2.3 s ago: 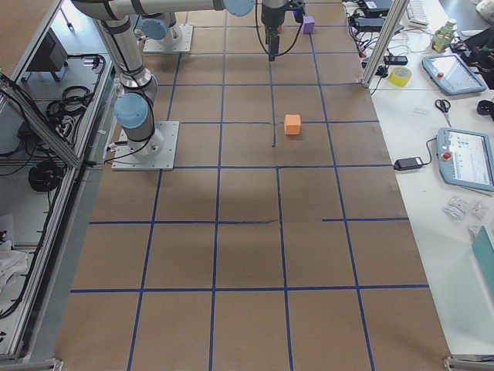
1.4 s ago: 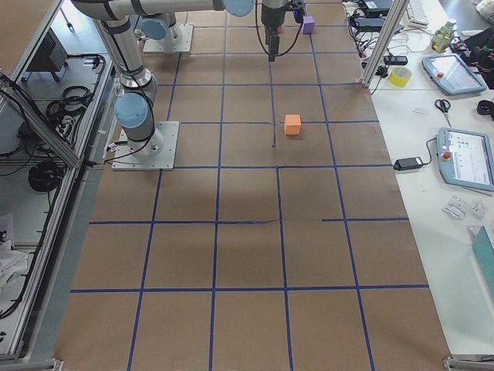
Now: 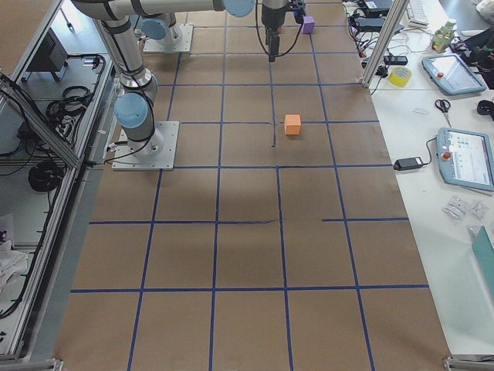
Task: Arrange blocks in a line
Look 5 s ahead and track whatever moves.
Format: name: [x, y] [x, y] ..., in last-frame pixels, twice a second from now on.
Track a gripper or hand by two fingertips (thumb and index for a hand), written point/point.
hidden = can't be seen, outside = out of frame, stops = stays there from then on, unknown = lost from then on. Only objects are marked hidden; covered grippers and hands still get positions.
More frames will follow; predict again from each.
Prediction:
orange block: [293, 124] [293, 124] [293, 124] [293, 124] [292, 125] [292, 125] [292, 126] [295, 111] [299, 95] [293, 74] [290, 73]
robot's right gripper: [269, 45]/[272, 61] [272, 45]/[275, 61] [296, 70]/[300, 86] [304, 100]/[307, 116] [297, 113]/[299, 128] [294, 117]/[296, 132] [293, 120]/[294, 132] [294, 120]/[296, 130] [299, 95]/[300, 104] [294, 72]/[295, 80] [286, 70]/[288, 78]

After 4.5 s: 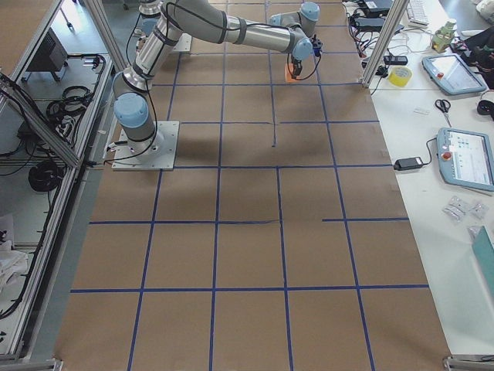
orange block: [293, 73] [290, 73] [288, 73] [286, 73] [286, 73] [286, 73] [286, 73] [286, 73] [286, 73] [287, 70] [290, 62]
robot's left gripper: outside outside outside outside outside [284, 4]/[289, 12] [292, 44]/[299, 53] [294, 62]/[300, 72] [292, 66]/[296, 76] [289, 67]/[293, 77] [290, 67]/[293, 74]
robot's right gripper: [293, 71]/[294, 79] [286, 70]/[287, 78] [286, 68]/[288, 78] [290, 57]/[293, 69] [285, 44]/[287, 58] [271, 42]/[272, 58] stops

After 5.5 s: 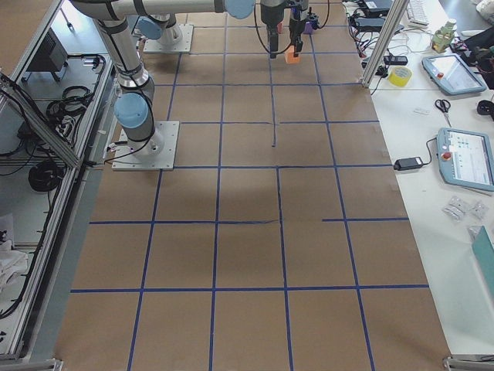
orange block: [292, 54] [293, 38] [294, 22] [294, 15] [293, 17] [291, 19] [291, 19] [290, 20] [290, 21] stops
human hand: outside outside outside outside outside [451, 7]/[449, 3] [445, 10]/[443, 7] [439, 13]/[437, 10] [435, 15]/[433, 11] [437, 12]/[435, 8] [439, 9]/[437, 5]
robot's left gripper: [295, 47]/[298, 53] [298, 21]/[301, 27] [295, 12]/[297, 17] [294, 13]/[295, 18] [293, 15]/[295, 20] [292, 16]/[293, 21] [291, 17]/[293, 21] [291, 18]/[292, 22] [290, 20]/[291, 25] stops

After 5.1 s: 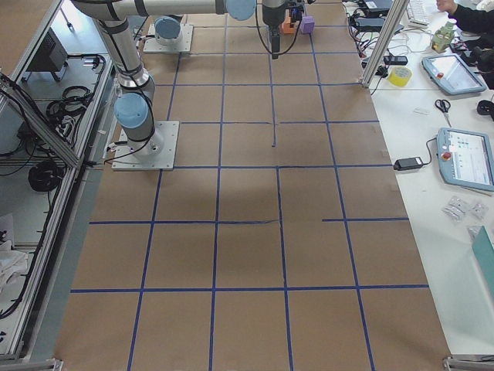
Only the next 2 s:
robot's left gripper: [289, 23]/[291, 28] [290, 18]/[292, 25] [291, 10]/[293, 18] [288, 0]/[289, 9] outside/[282, 3]

